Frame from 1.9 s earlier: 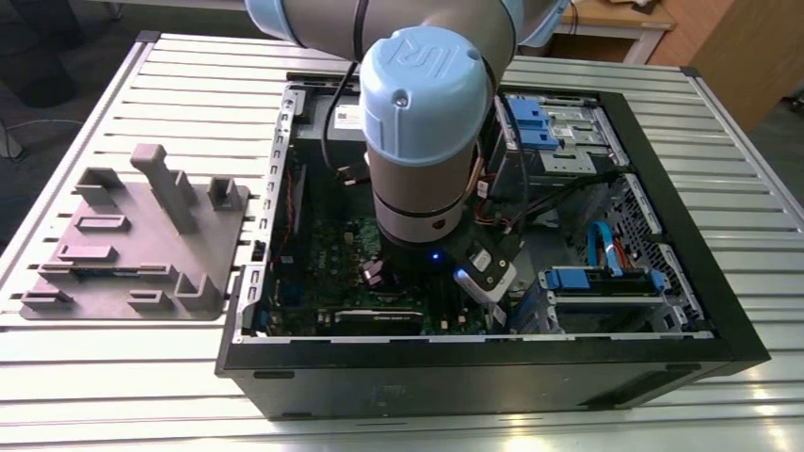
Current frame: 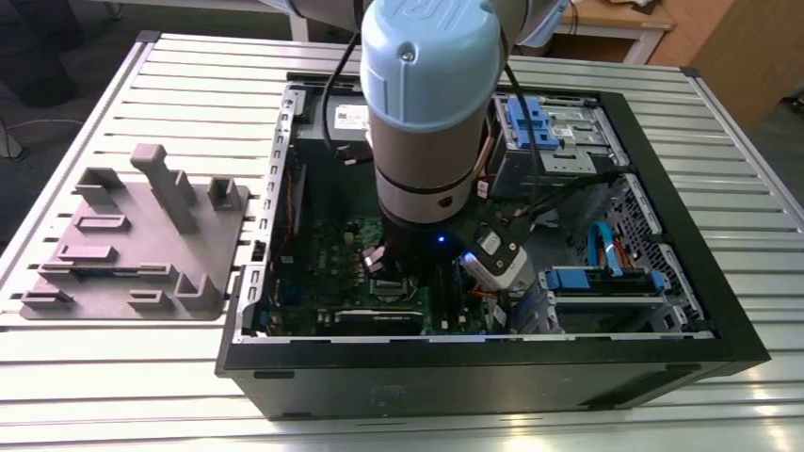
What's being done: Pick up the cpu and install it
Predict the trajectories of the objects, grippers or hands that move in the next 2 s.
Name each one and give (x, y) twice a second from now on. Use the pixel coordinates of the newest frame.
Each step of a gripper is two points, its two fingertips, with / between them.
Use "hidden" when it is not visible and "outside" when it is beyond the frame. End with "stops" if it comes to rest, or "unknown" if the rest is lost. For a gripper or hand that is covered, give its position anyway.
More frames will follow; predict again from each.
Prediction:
gripper: (426, 290)/(425, 290) (415, 289)/(415, 289) (403, 287)/(403, 287) (401, 282)/(401, 282) (402, 281)/(401, 281)

